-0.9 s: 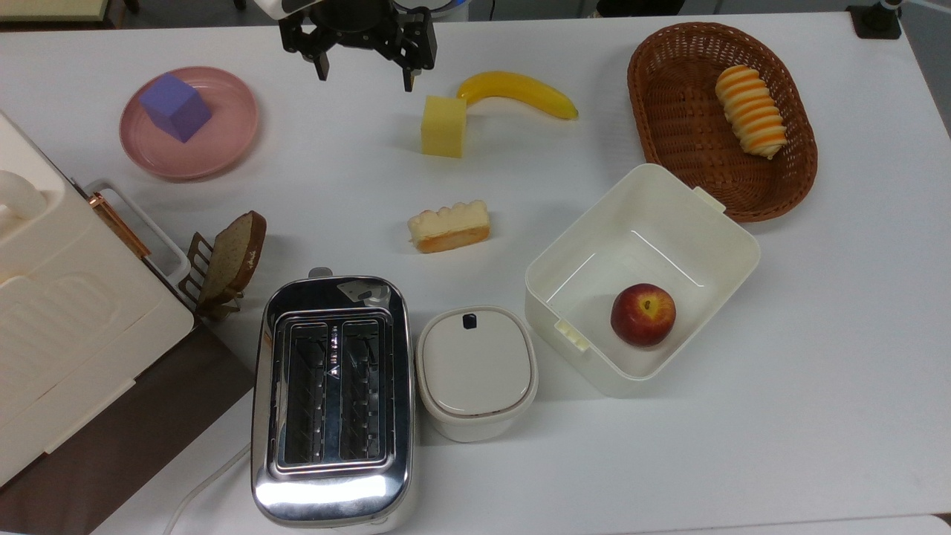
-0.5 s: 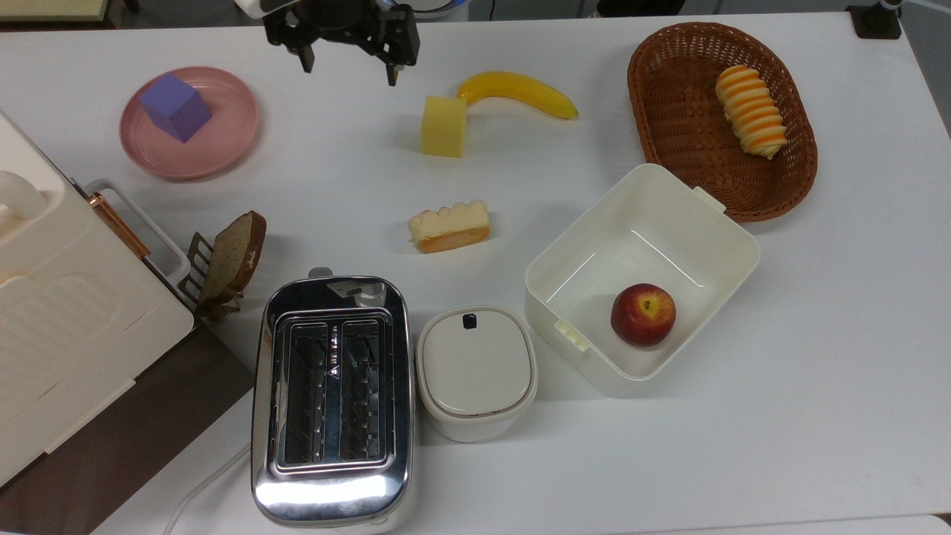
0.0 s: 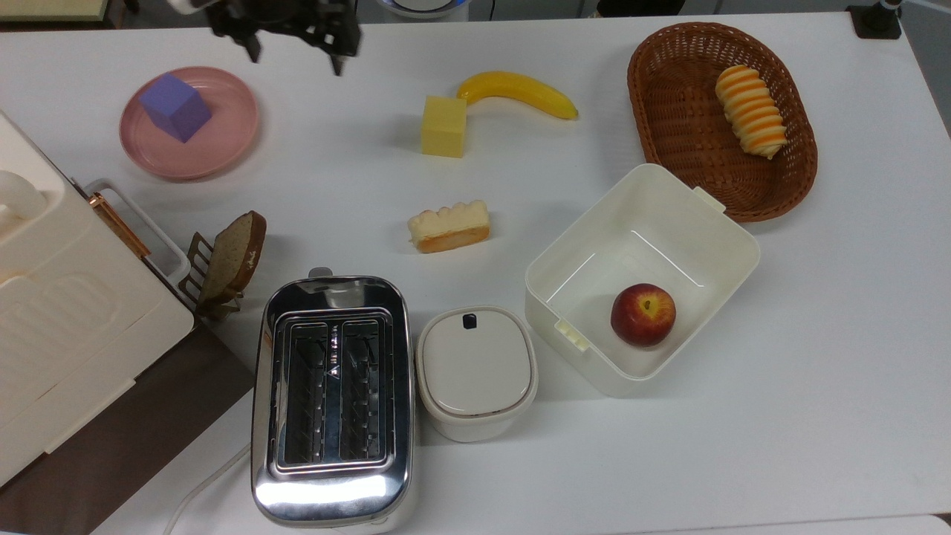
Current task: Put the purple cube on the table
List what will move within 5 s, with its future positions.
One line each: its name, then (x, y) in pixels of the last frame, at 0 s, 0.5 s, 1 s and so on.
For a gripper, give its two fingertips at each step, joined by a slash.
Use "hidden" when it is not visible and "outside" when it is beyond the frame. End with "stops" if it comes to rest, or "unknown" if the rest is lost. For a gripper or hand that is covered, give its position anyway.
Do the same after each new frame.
purple cube: (175, 107) (175, 107) (175, 107) (175, 107) (175, 107) (175, 107) (175, 109) (183, 109) (233, 108) (360, 150) (403, 156)
gripper: (258, 57)/(334, 69) (164, 62)/(233, 71) (175, 94)/(240, 103) (177, 106)/(241, 114) (121, 69)/(184, 77) (130, 74)/(193, 78) (140, 95)/(201, 98) (152, 101)/(199, 102) (208, 91)/(247, 86) (337, 137)/(384, 132) (355, 138)/(423, 136)

